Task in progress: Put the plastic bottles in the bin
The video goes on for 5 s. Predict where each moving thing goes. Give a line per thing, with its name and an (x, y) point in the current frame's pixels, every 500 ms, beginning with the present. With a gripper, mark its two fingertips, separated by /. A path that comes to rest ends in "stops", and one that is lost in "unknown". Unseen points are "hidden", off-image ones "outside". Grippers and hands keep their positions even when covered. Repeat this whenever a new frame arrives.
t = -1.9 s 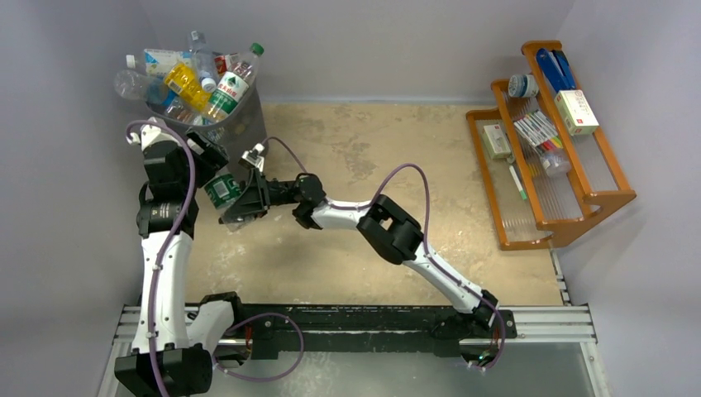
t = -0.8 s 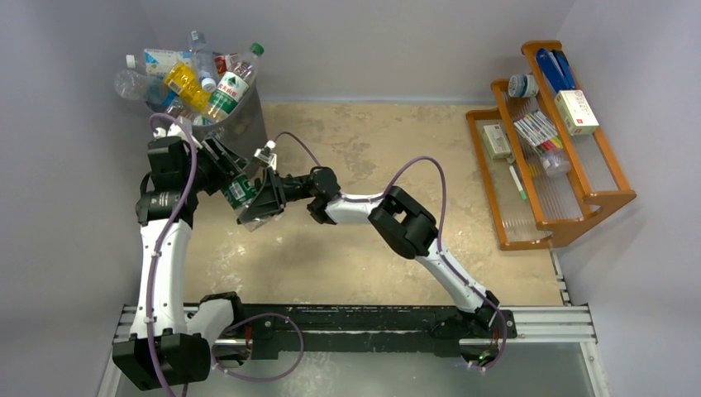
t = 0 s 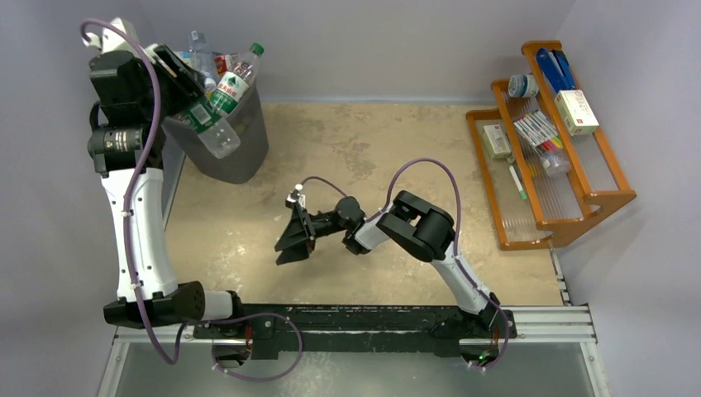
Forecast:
white-capped clear bottle with green label: (193, 104) (163, 88) (160, 80) (166, 85) (172, 89) (173, 90) (175, 91) (175, 92) (173, 92) stops
robot's left gripper: (180, 87)/(201, 75) (123, 68)/(147, 52) (118, 64)/(140, 47) (127, 69)/(148, 54) (132, 68)/(153, 54) (136, 68)/(158, 55) (138, 68)/(160, 55) (142, 83)/(171, 66) (136, 88)/(166, 69) (113, 87)/(144, 63) (78, 93)/(112, 60)
robot's right gripper: (275, 249)/(276, 262) (284, 260)/(287, 273) (289, 267)/(292, 279) (291, 271)/(294, 282) (291, 272)/(295, 283) (291, 272)/(295, 283) (293, 275)/(297, 285) (293, 275)/(297, 285) (291, 278)/(295, 288) (290, 283)/(294, 293) (288, 288)/(290, 297)

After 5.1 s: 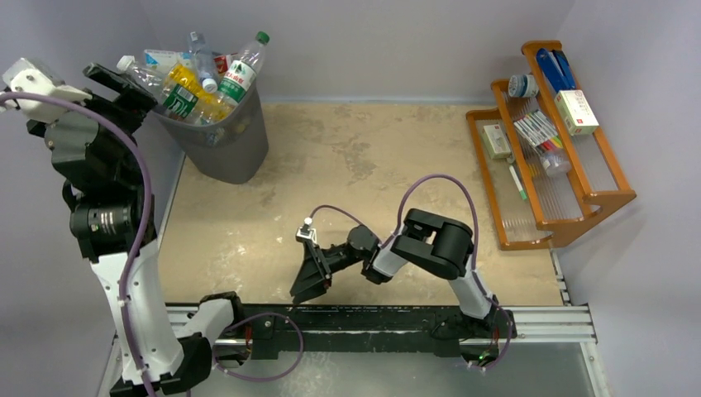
robot's left gripper: (92, 102)/(127, 71) (190, 158)/(216, 139) (226, 196)/(246, 177) (266, 212)/(293, 202) (209, 208)/(235, 188) (198, 219)/(226, 204) (206, 208)/(233, 195) (213, 198)/(240, 187) (220, 193)/(248, 185) stops
robot's right gripper: (290, 292)/(292, 301) (302, 278)/(296, 264) (357, 217)/(379, 209) (423, 180)/(452, 184) (475, 178)/(502, 192) (489, 171)/(519, 184) (481, 168)/(511, 179) (483, 165)/(513, 176) (473, 165)/(505, 172) stops

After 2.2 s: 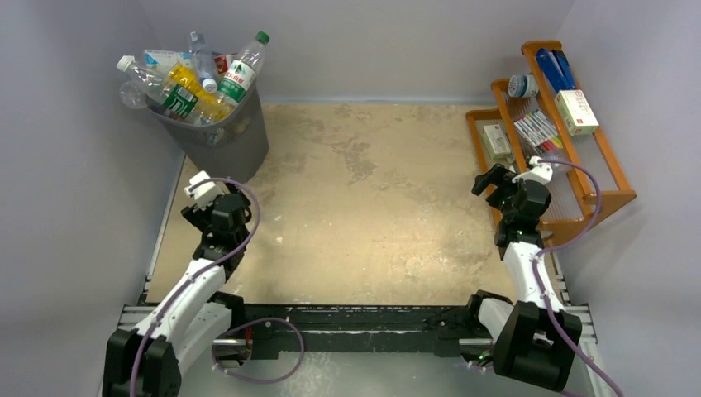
robot's left gripper: (202, 209)/(228, 191) (202, 218)/(230, 204) (207, 202)/(234, 190) (218, 195)/(246, 186) stops
robot's right gripper: (479, 176)/(507, 189) (486, 169)/(515, 180) (485, 167)/(515, 179) (480, 161)/(511, 170) (473, 164)/(505, 169) stops

